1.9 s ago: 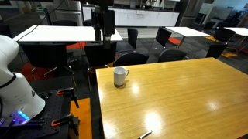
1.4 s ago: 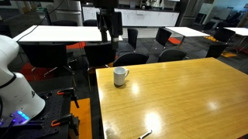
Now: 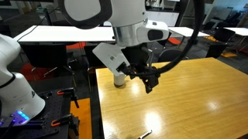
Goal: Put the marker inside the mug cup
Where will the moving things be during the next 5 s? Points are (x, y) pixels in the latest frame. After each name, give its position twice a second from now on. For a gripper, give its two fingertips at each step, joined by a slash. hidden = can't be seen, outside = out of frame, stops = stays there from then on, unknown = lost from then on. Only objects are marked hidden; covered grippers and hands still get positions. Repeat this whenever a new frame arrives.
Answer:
gripper: (149, 91)/(134, 79) (152, 105)/(137, 89) (158, 120)/(142, 102) (157, 127)/(142, 109) (156, 135)/(141, 117) outside/(141, 122) outside/(139, 123) outside/(137, 123) outside/(136, 125) outside/(139, 128) outside/(140, 129)

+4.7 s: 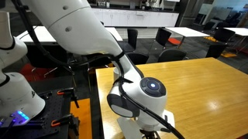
black and white marker: (145, 136) hidden hidden hidden hidden hidden hidden (147, 121) (149, 114) (151, 105) (153, 95)
gripper: outside/(139, 129) outside/(140, 130) outside/(142, 134) outside/(143, 134) (147, 137)/(145, 136) (147, 137)/(145, 136) (149, 132)/(147, 131) (150, 124)/(149, 122) (153, 114)/(151, 113) (153, 105)/(152, 104) (157, 96)/(155, 95)

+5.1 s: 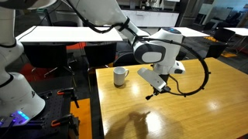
black and white marker: (154, 94) (152, 90) (151, 87) (150, 84) (148, 78) (146, 72) (146, 69) (146, 66) (149, 65) (153, 64) (154, 63)
gripper: (157, 95)/(156, 94) (155, 90)/(154, 89) (153, 89)/(152, 87) (154, 86)/(152, 85) (152, 78)/(150, 77) (149, 72)/(148, 71) (149, 67)/(147, 67) (149, 66)/(148, 65) (153, 64)/(152, 64) (156, 63)/(156, 63) (158, 62)/(157, 63)

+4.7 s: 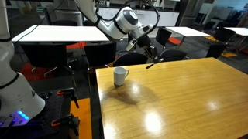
black and white marker: (155, 64) (154, 63) (153, 61) (152, 60) (151, 57) (149, 55) (146, 54) (144, 53) (139, 50) (135, 52) (132, 56)
gripper: (158, 63)/(157, 63) (158, 62)/(157, 63) (157, 60)/(156, 61) (154, 59)/(154, 59) (153, 55)/(153, 55) (149, 54)/(149, 54) (146, 53)/(147, 53) (145, 52)/(146, 52) (138, 48)/(139, 48) (135, 51)/(136, 51) (131, 55)/(133, 54)

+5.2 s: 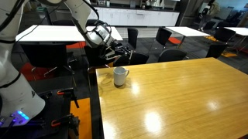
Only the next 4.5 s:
black and white marker: (130, 58) (126, 61) (123, 69) hidden hidden hidden hidden hidden hidden hidden
gripper: (130, 56)/(131, 56) (126, 60)/(127, 59) (124, 63)/(125, 63) (121, 64)/(127, 63) (119, 62)/(129, 60) (118, 57)/(129, 55) (123, 50)/(133, 47) (127, 44)/(138, 42) (132, 41)/(141, 39) (137, 41)/(144, 39)

